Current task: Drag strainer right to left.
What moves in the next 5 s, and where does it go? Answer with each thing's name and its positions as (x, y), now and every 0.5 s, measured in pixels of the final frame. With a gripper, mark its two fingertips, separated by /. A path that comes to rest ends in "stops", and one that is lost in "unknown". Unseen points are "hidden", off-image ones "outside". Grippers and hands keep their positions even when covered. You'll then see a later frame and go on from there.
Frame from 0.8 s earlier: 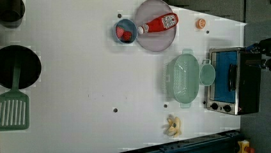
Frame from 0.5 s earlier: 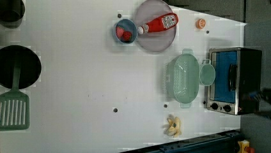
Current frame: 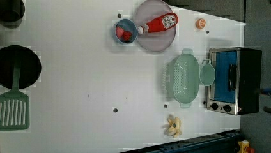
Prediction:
green oval strainer: (183, 79) (183, 79) (183, 79) (183, 79) (181, 78) (173, 80) (161, 83) (145, 85) (133, 86) (121, 84) (106, 86)
black robot gripper: (260, 90)/(263, 109) (214, 84)/(218, 101) (177, 78)/(181, 95) (174, 74)/(176, 92) (171, 72)/(172, 92) (163, 74)/(163, 95) (148, 76)/(148, 98) (131, 77)/(132, 100) (118, 76)/(118, 99) (104, 73)/(104, 96) (88, 76)/(89, 100)

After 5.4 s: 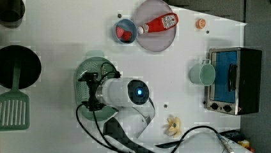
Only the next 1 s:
black robot gripper: (78, 79)/(82, 103) (109, 81)/(117, 103) (189, 52)/(196, 77)

